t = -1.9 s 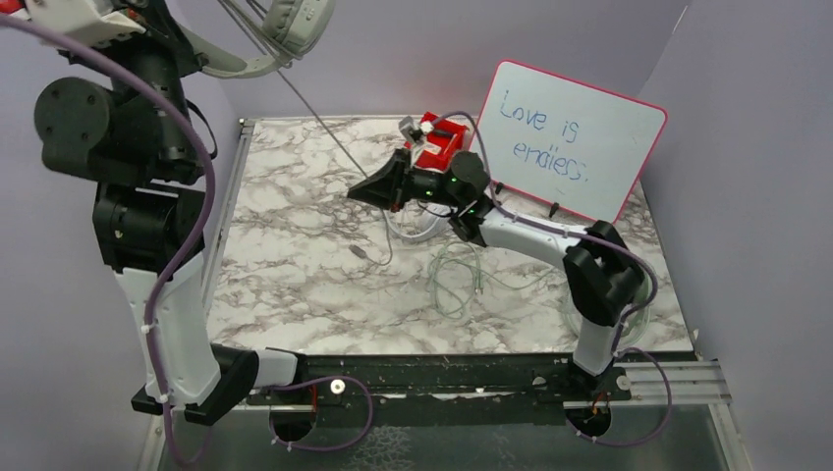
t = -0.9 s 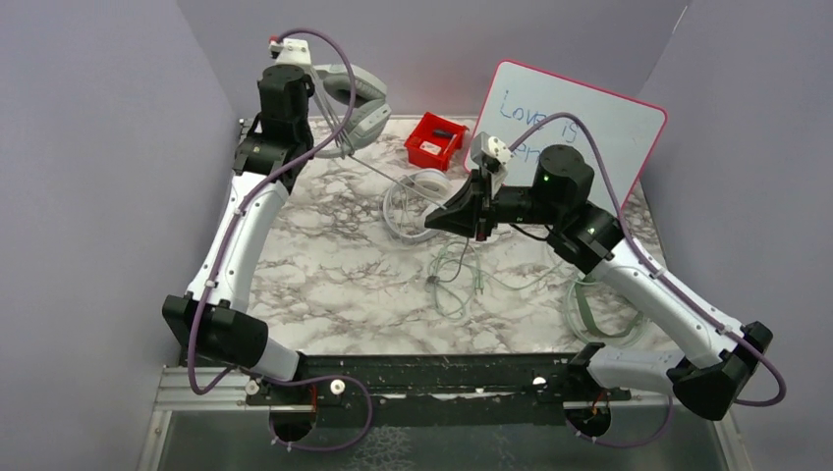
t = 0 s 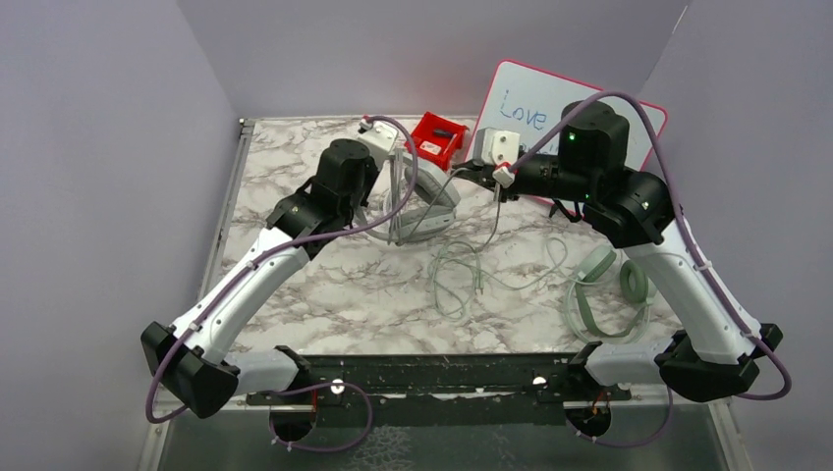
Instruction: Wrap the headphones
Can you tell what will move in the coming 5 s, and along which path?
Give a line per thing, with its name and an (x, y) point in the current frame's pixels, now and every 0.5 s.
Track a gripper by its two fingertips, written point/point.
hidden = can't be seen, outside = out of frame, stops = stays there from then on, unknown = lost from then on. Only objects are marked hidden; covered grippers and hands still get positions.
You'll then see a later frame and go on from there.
grey headphones with cable: (415, 202) (432, 245) (430, 245) (430, 246) (433, 224) (433, 178) (421, 129) (428, 99) (421, 94) (423, 156) (422, 182)
robot's left gripper: (358, 173)/(358, 173) (390, 203)/(390, 203) (385, 202)/(385, 202) (388, 201)/(388, 201) (384, 170)/(384, 170) (371, 135)/(371, 135) (353, 97)/(353, 97) (353, 77)/(353, 77) (343, 66)/(343, 66) (365, 122)/(365, 122) (372, 151)/(372, 151)
robot's right gripper: (452, 169)/(453, 167) (435, 166)/(435, 164) (435, 156)/(435, 154) (420, 170)/(420, 167) (405, 177)/(405, 175) (395, 175)/(395, 174) (384, 185)/(384, 184) (397, 208)/(398, 208) (405, 228)/(405, 227) (429, 224)/(430, 223) (442, 221)/(443, 220)

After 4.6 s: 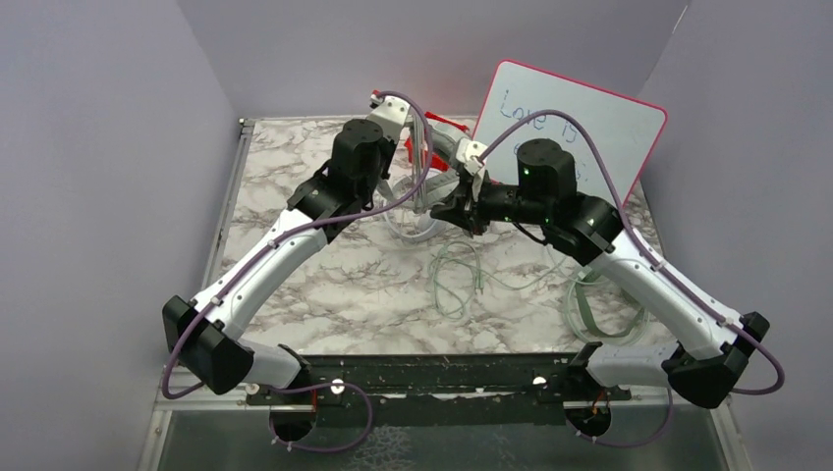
grey headphones with cable: (423, 169) (422, 185) (422, 190) (422, 193) (428, 206) (431, 215) (433, 224) (431, 235) (429, 244) (428, 261) (414, 266)
robot's left gripper: (377, 142)/(377, 142) (374, 158)/(374, 158) (378, 162)/(378, 162) (376, 166)/(376, 166) (388, 175)/(388, 175) (394, 182)/(394, 182) (394, 190)/(394, 190) (392, 201)/(392, 201) (392, 207)/(392, 207) (397, 230)/(397, 230) (387, 236)/(387, 236)
robot's right gripper: (431, 213)/(431, 211) (451, 219)/(452, 218) (466, 210)/(467, 208) (476, 200)/(477, 198) (477, 195)/(478, 190) (466, 189)/(466, 187) (438, 185)/(438, 184) (429, 192)/(429, 189) (433, 201)/(432, 191) (447, 196)/(445, 179) (459, 166)/(465, 144)

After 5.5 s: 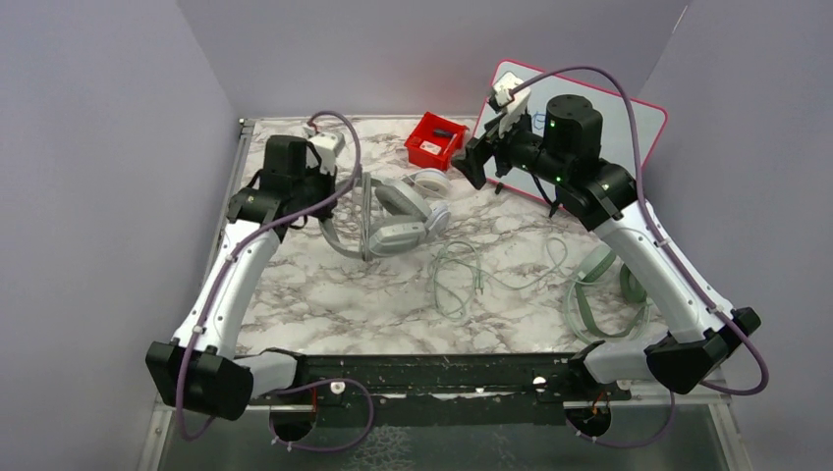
grey headphones with cable: (379, 219) (323, 157) (315, 172) (314, 189) stops
green headphones with cable: (612, 291) (612, 291) (612, 291) (612, 291) (612, 291) (612, 291) (612, 291) (612, 291) (612, 291) (610, 294) (594, 306)
robot's left gripper: (337, 202)/(337, 202) (282, 165)/(282, 165) (281, 189)/(281, 189) (284, 203)/(284, 203) (282, 206)/(289, 201) (273, 219)/(286, 209) (250, 208)/(276, 187) (264, 166)/(293, 149) (372, 167)/(405, 179) (363, 168)/(400, 184) (361, 175)/(398, 192)
robot's right gripper: (451, 160)/(483, 127) (447, 183)/(475, 155) (451, 196)/(477, 170) (450, 199)/(476, 175) (449, 199)/(475, 177) (453, 212)/(480, 192) (460, 213)/(492, 199) (553, 208)/(588, 224) (551, 270)/(581, 292) (552, 294)/(570, 310) (554, 289)/(554, 290)

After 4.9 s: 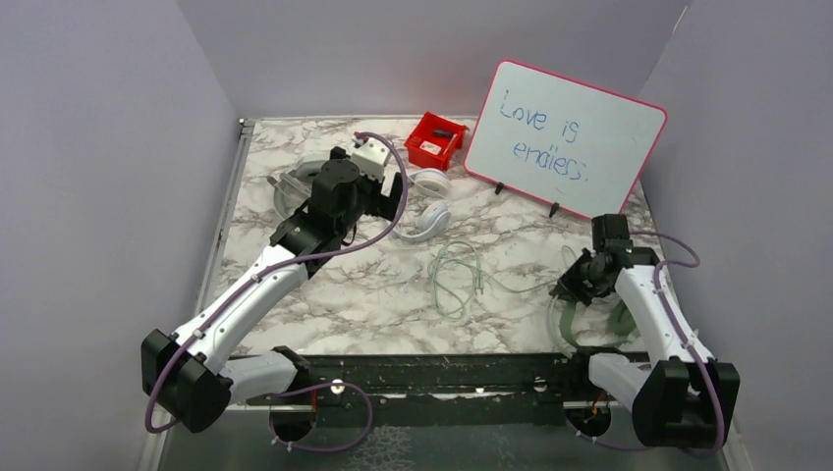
green headphones with cable: (596, 312) (578, 260) (553, 235) (545, 228) (540, 223) (533, 219) (524, 221) (491, 212) (455, 214) (452, 204) (452, 195)
robot's left gripper: (360, 173)/(397, 190) (406, 172)/(437, 191) (472, 208)/(502, 224) (496, 210)/(518, 219) (489, 212)/(500, 216) (481, 211)/(492, 215) (477, 201)/(477, 201) (429, 200)/(429, 200) (379, 202)/(379, 202) (392, 196)/(392, 196) (397, 194)/(397, 194)
robot's right gripper: (553, 294)/(554, 294) (544, 233)/(545, 234) (525, 185)/(526, 186) (527, 174)/(527, 175) (523, 173)/(523, 175) (523, 172)/(523, 174) (521, 162)/(524, 179) (505, 143)/(524, 144) (500, 184)/(520, 180) (510, 216)/(520, 214) (495, 221)/(501, 213)

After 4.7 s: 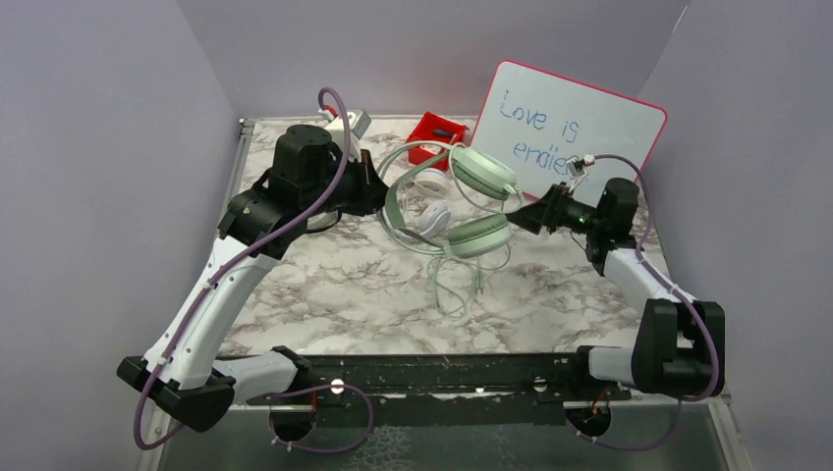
green headphones with cable: (452, 200) (451, 180) (449, 131) (446, 87) (444, 76) (424, 57) (406, 45) (404, 30) (397, 40) (396, 55) (397, 57)
robot's left gripper: (395, 195)/(395, 195) (398, 190)/(398, 190) (388, 132)/(388, 132) (390, 107)/(390, 107) (388, 95)/(388, 95) (353, 59)/(353, 59) (328, 55)/(328, 55) (331, 42)/(331, 42) (314, 40)/(314, 40) (329, 76)/(329, 76) (323, 55)/(323, 55)
robot's right gripper: (506, 214)/(515, 211) (495, 218)/(502, 214) (521, 200)/(532, 205) (454, 230)/(458, 217) (425, 241)/(424, 228) (429, 244)/(429, 243) (447, 253)/(447, 252) (435, 275)/(436, 274) (446, 277)/(446, 276) (457, 278)/(457, 277) (452, 300)/(452, 299)

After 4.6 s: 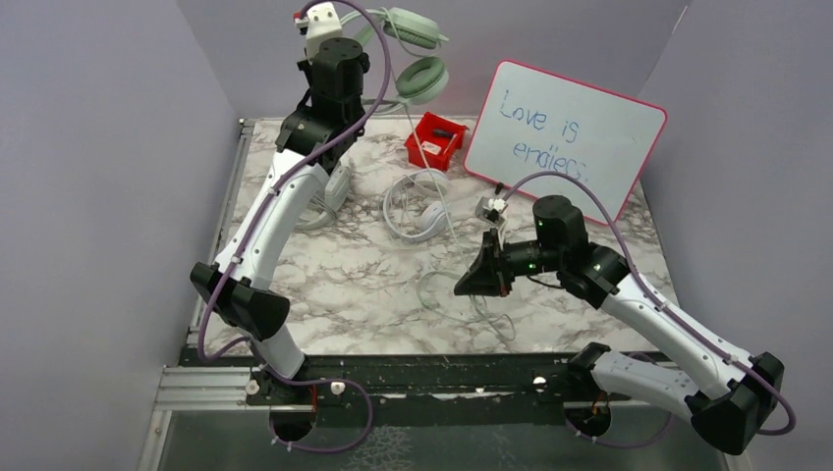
green headphones with cable: (396, 59) (397, 57) (398, 55) (393, 46) (392, 44) (391, 46) (385, 66) (385, 117) (396, 162) (403, 200) (410, 232)
robot's left gripper: (326, 71)/(326, 71) (327, 61)/(327, 61) (329, 71)/(329, 71) (324, 63)/(324, 63) (319, 61)/(319, 61) (318, 61)/(318, 61) (307, 52)/(307, 52) (316, 113)/(316, 113) (328, 141)/(328, 141) (355, 178)/(355, 178) (357, 194)/(357, 194)
robot's right gripper: (455, 289)/(455, 288) (451, 299)/(451, 298) (443, 305)/(444, 304) (447, 306)/(447, 305) (449, 302)/(450, 301) (454, 299)/(454, 298) (453, 299)/(454, 298) (461, 252)/(461, 250) (488, 172)/(489, 171) (478, 140)/(479, 139) (473, 125)/(475, 123)

